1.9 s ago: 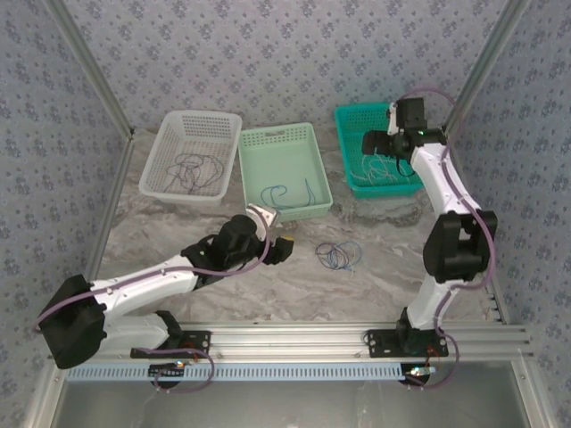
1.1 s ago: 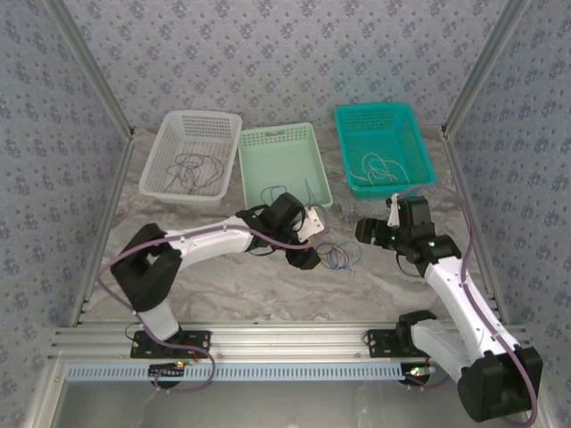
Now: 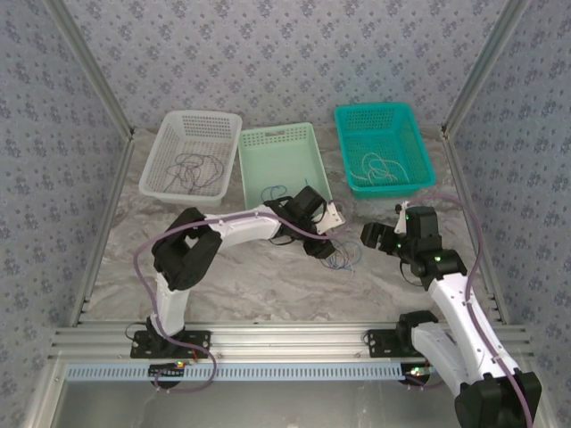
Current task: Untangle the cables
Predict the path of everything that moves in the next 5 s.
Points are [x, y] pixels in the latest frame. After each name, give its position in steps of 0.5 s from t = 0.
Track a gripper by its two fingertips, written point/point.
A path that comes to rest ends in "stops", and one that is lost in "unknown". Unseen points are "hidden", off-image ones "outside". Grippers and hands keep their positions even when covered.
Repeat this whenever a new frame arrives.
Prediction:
black cable: [333, 255] [334, 255] [334, 256] [334, 252] [333, 244] [333, 241] [328, 235] [322, 230] [318, 219] [317, 217] [319, 214]
robot's left gripper: [325, 241]/[331, 252] [326, 234]/[333, 246] [327, 240]/[331, 247] [328, 244]/[328, 244] [332, 222]/[332, 222] [334, 225]/[334, 225] [326, 217]/[326, 217] [313, 209]/[313, 209] [306, 200]/[306, 200] [308, 200]/[308, 200] [311, 200]/[311, 200]
robot's right gripper: [366, 231]/[391, 238] [366, 232]/[391, 239] [366, 232]/[391, 239] [366, 232]/[390, 239] [351, 239]/[377, 241] [340, 231]/[367, 230] [348, 230]/[372, 233] [355, 237]/[380, 242] [337, 238]/[360, 237] [322, 233]/[344, 229] [317, 227]/[338, 223]

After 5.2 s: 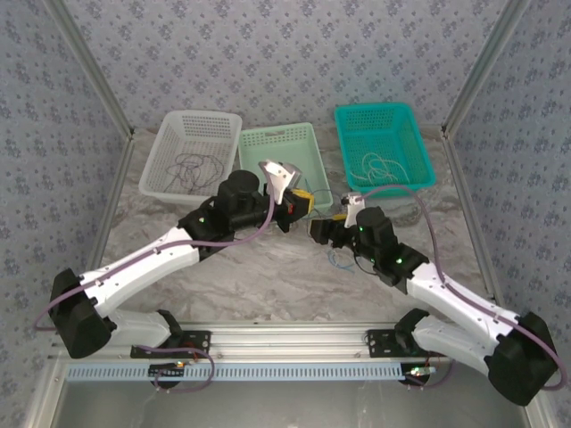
black cable: [319, 212] [323, 202] [290, 174] [258, 146] [211, 117] [190, 114] [183, 127] [194, 149] [197, 175] stops
robot's left gripper: [313, 199]/[313, 199] [306, 187]/[306, 187] [295, 174]/[295, 174] [247, 137]/[247, 137] [196, 108]/[196, 108] [161, 99]/[161, 99] [165, 104]/[165, 104] [178, 131]/[179, 130] [179, 151]/[203, 141] [209, 169]/[237, 170] [218, 191]/[245, 194]
robot's right gripper: [312, 221]/[333, 219] [328, 222]/[351, 224] [340, 234]/[363, 238] [345, 243]/[368, 247] [345, 242]/[369, 247] [348, 244]/[373, 249] [349, 245]/[373, 250] [351, 247]/[376, 252] [351, 255]/[375, 259] [351, 264]/[371, 267] [354, 273]/[367, 275]

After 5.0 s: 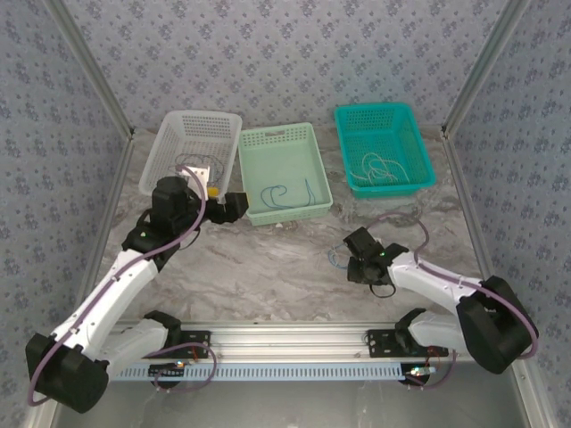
white cable: [343, 254] [342, 254] [331, 241] [325, 233] [325, 231] [325, 229] [332, 216] [338, 203] [342, 191] [343, 181] [341, 178]
robot's left gripper: [218, 191]/[245, 194] [217, 192]/[244, 195] [251, 197]/[276, 210] [286, 205]/[301, 223] [290, 204]/[303, 222] [283, 204]/[298, 217] [284, 216]/[297, 227] [296, 222]/[308, 232] [301, 223]/[313, 233] [301, 216]/[313, 226] [314, 205]/[326, 214]
robot's right gripper: [354, 273]/[367, 274] [357, 265]/[359, 266] [350, 241]/[351, 241] [342, 229]/[343, 229] [343, 226]/[344, 226] [346, 223]/[347, 223] [356, 206]/[356, 206] [358, 197]/[359, 197] [365, 181]/[366, 181] [367, 176]/[367, 176] [364, 172]/[365, 172]

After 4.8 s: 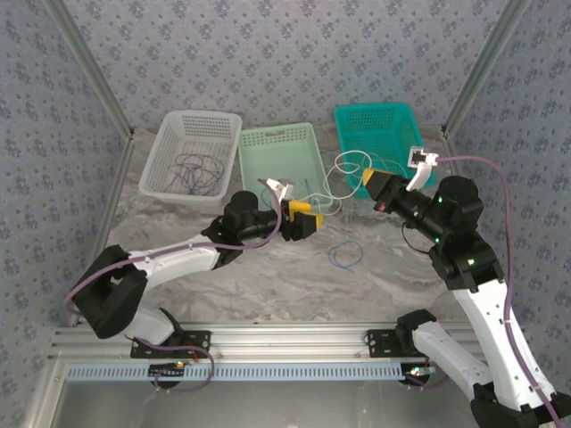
white cable: [342, 179] [340, 176] [340, 177] [339, 181] [333, 187] [366, 164] [389, 131] [391, 129] [386, 142] [384, 152] [383, 158]
robot's left gripper: [310, 208]/[322, 217] [320, 199]/[330, 207] [327, 199]/[331, 202] [295, 186]/[295, 186] [261, 158]/[261, 158] [264, 143]/[275, 145] [259, 159]/[272, 161] [244, 171]/[258, 173] [241, 176]/[255, 177] [238, 181]/[252, 182] [236, 187]/[250, 188]
robot's right gripper: [366, 172]/[366, 172] [364, 171]/[365, 172] [364, 169]/[364, 169] [368, 185]/[369, 185] [370, 212]/[371, 212] [397, 164]/[398, 164] [414, 111]/[414, 111] [404, 116]/[404, 116] [405, 126]/[406, 127] [403, 155]/[403, 155] [394, 158]/[410, 167]

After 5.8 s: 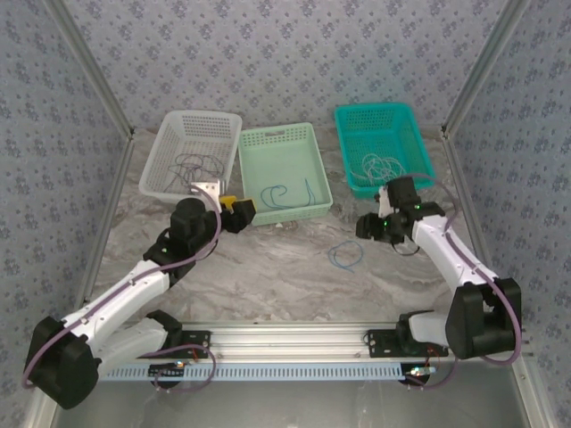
blue cable: [344, 256] [344, 256] [344, 256] [339, 248] [327, 229] [325, 230] [329, 234] [328, 238] [303, 195] [279, 166] [275, 182]
robot's left gripper: [236, 199]/[252, 200] [238, 200]/[255, 201] [238, 200]/[255, 202] [247, 207]/[265, 210] [288, 216]/[301, 223] [310, 226]/[319, 234] [313, 222]/[313, 222] [307, 224]/[307, 224] [293, 180]/[293, 180] [268, 163]/[276, 166] [236, 168]/[266, 177]
robot's right gripper: [360, 232]/[376, 235] [356, 257]/[373, 259] [360, 255]/[367, 256] [353, 235]/[354, 235] [344, 222]/[345, 222] [342, 221]/[342, 221] [348, 229]/[348, 229] [347, 235]/[348, 235] [340, 226]/[363, 222] [350, 231]/[377, 228] [379, 230]/[413, 234]

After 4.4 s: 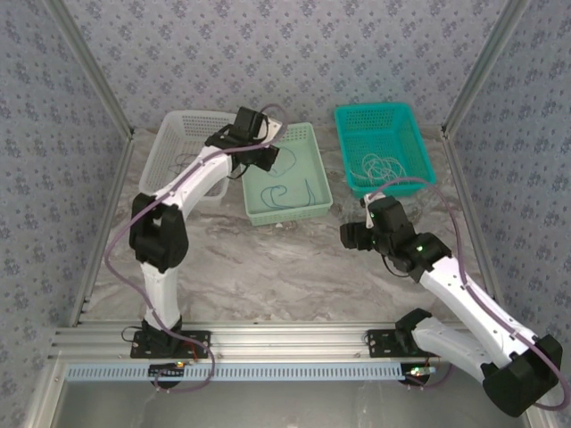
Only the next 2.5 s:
blue cable: [280, 162] [275, 182] stops
robot's left gripper: [272, 156]/[272, 156] [247, 171]/[275, 180] [181, 202]/[214, 205] [142, 220]/[175, 211] [153, 212]/[184, 206] [161, 205]/[191, 201]
robot's right gripper: [346, 229]/[371, 226] [372, 233]/[406, 235] [390, 212]/[423, 217] [385, 206]/[414, 208] [379, 205]/[409, 206] [379, 205]/[409, 206]

